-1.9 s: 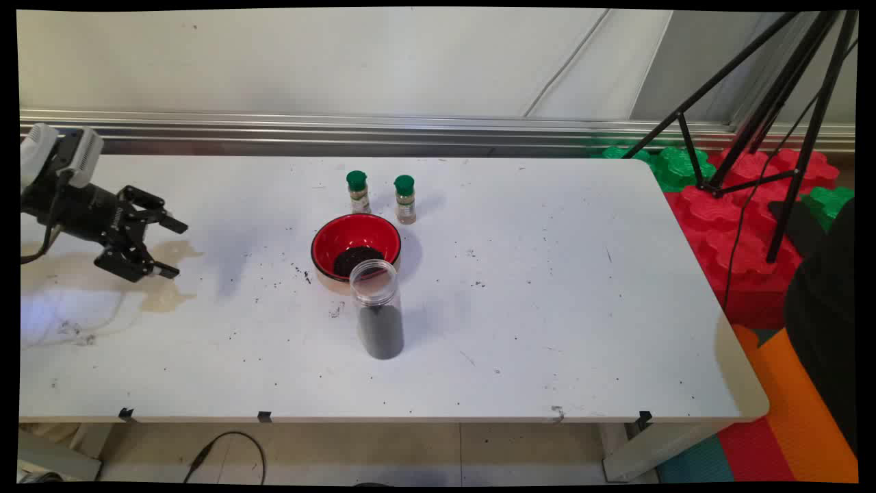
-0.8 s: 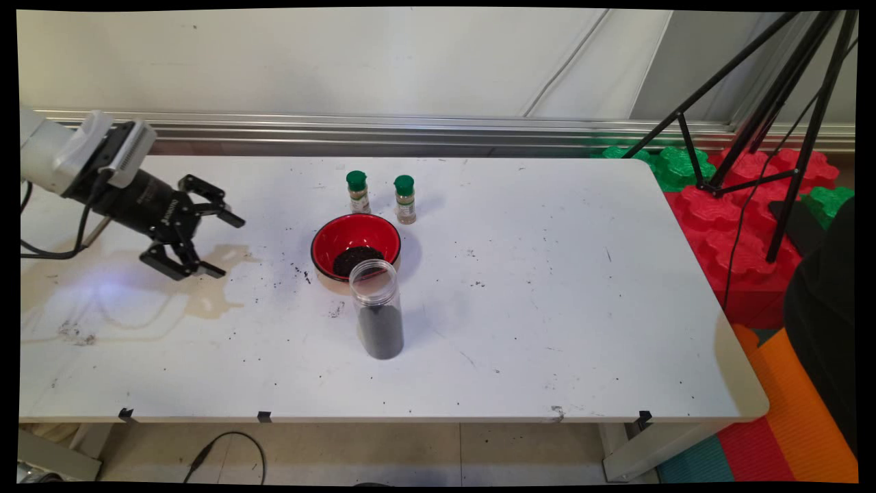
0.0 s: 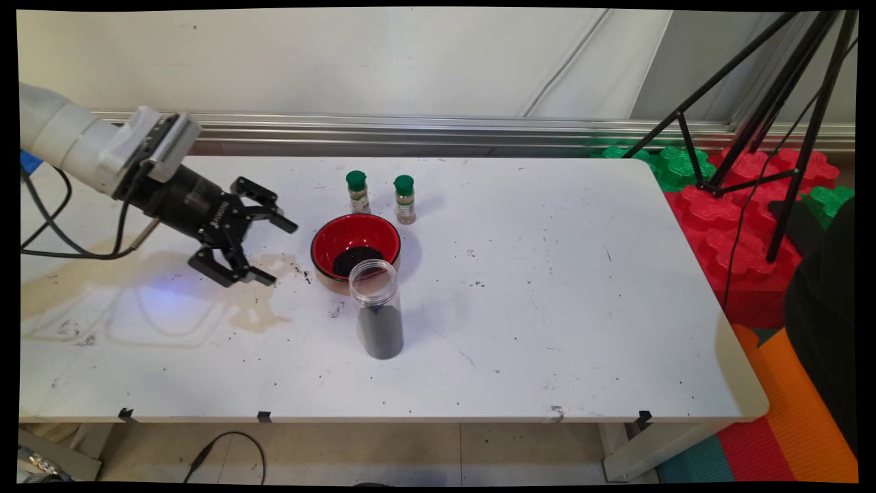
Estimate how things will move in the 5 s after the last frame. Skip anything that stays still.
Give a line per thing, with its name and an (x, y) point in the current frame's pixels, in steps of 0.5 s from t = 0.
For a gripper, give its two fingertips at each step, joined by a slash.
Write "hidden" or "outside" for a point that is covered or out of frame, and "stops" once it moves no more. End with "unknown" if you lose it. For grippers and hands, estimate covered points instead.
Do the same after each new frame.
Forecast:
clear plastic jar of black grains: (378, 310) (378, 310) (378, 310) (378, 310) (378, 310) (378, 309) (380, 308) (382, 300) (386, 279) (391, 241) (397, 197)
robot gripper: (296, 229)/(274, 282) (337, 244)/(316, 296) (361, 263)/(341, 315) (378, 273)/(359, 328) (386, 284)/(372, 336) (388, 290)/(378, 340) (391, 292)/(385, 334) (395, 288)/(392, 323) (400, 269)/(397, 303) (405, 234)/(404, 265) (409, 193)/(411, 221)

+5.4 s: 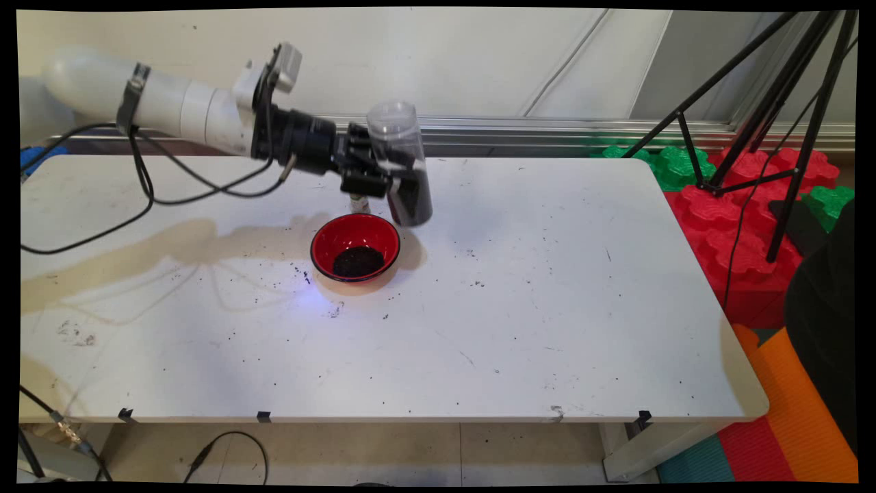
clear plastic jar of black grains: (401, 162) (395, 128) (388, 104) (381, 96) (375, 100) (369, 109) (362, 123) (357, 138) (355, 147) stops
robot gripper: (413, 160)/(418, 186) (406, 127)/(412, 151) (398, 103)/(405, 126) (391, 93)/(397, 117) (385, 94)/(390, 121) (381, 99)/(384, 131) (378, 111)/(378, 145) (376, 123)/(372, 157) (375, 129)/(369, 162) stops

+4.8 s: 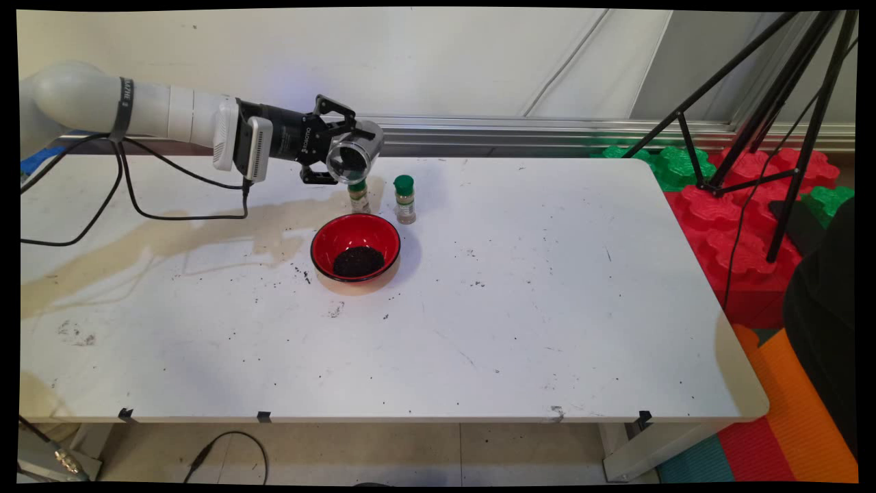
robot gripper: (375, 134)/(367, 162) (376, 135)/(367, 157) (376, 133)/(367, 152) (377, 130)/(368, 147) (378, 129)/(370, 143) (379, 129)/(371, 141) (380, 130)/(372, 139) stops

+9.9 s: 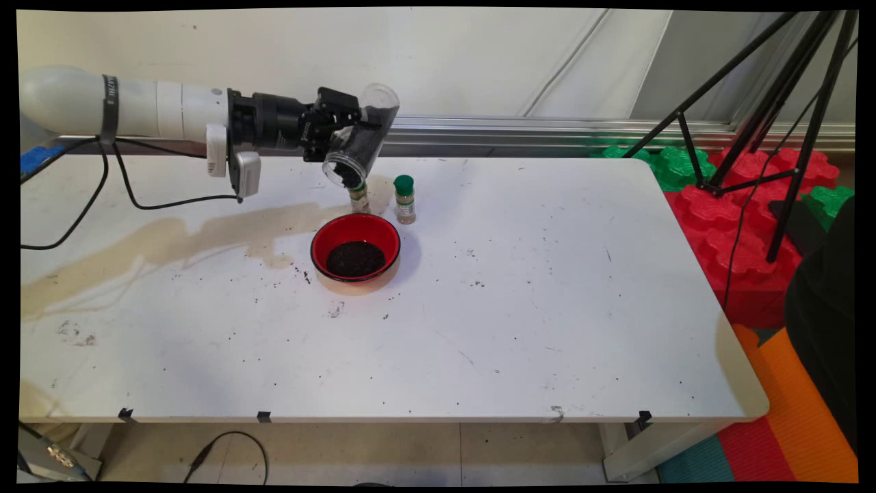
clear plastic jar of black grains: (360, 137) (362, 129) (367, 116) (371, 109) (376, 105) (381, 110) (387, 118) (394, 133) (401, 150) (407, 167) (409, 196)
robot gripper: (378, 125)/(371, 137) (381, 110)/(374, 129) (387, 95)/(379, 119) (393, 86)/(385, 115) (399, 81)/(391, 115) (405, 86)/(397, 125) (411, 100)/(404, 140) (414, 117)/(410, 157) (416, 135)/(416, 176) (419, 154)/(421, 195) (426, 189)/(423, 225)

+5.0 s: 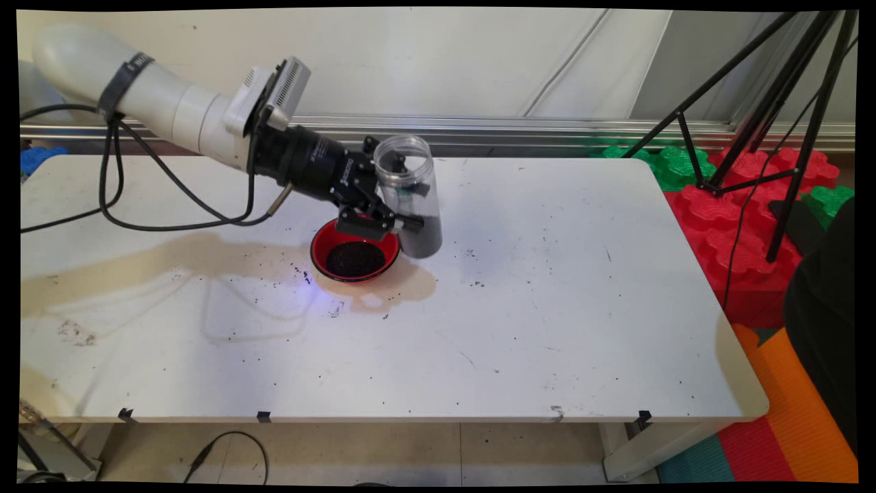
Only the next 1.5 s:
clear plastic jar of black grains: (409, 196) (411, 224) (405, 250) (401, 267)
robot gripper: (426, 189)/(423, 225) (427, 217)/(422, 253) (421, 244)/(415, 277) (416, 262)/(411, 293)

